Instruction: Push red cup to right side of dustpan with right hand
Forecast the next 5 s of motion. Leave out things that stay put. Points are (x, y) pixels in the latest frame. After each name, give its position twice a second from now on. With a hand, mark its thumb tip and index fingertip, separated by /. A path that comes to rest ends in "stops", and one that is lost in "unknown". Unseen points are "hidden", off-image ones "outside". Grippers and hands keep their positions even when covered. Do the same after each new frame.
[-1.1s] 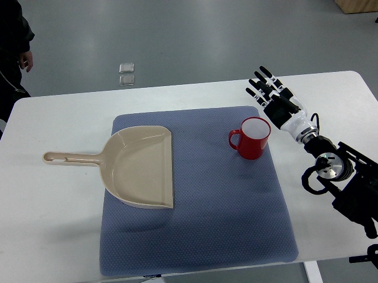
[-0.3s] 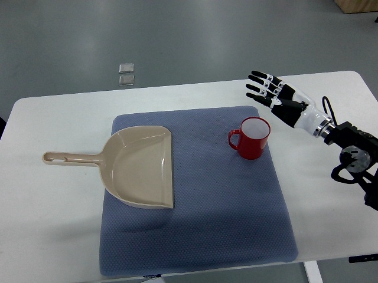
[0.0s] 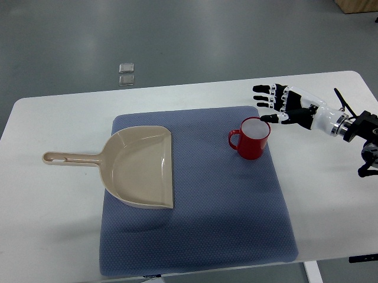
red cup: (252, 138) (252, 138) (252, 138) (252, 138) (252, 138) (251, 138) (250, 139) (238, 143) (220, 145) (205, 151) (195, 155)
right robot hand: (260, 119)/(253, 89) (259, 132)/(249, 99) (260, 133)/(255, 99) (254, 138)/(250, 105) (249, 143)/(245, 111) (244, 147)/(241, 116) (240, 149)/(238, 118) (225, 152)/(225, 121) (207, 152)/(206, 120) (194, 157)/(191, 124) (184, 162)/(181, 129)

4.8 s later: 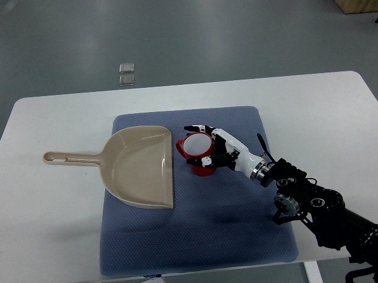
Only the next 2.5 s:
red cup: (198, 154) (190, 157) (187, 157) (188, 156) (192, 157) (197, 157)
right robot hand: (187, 161)/(184, 128) (179, 164)/(176, 129) (178, 164)/(174, 129) (178, 161)/(175, 127) (187, 143)/(185, 111) (198, 122)/(198, 90)

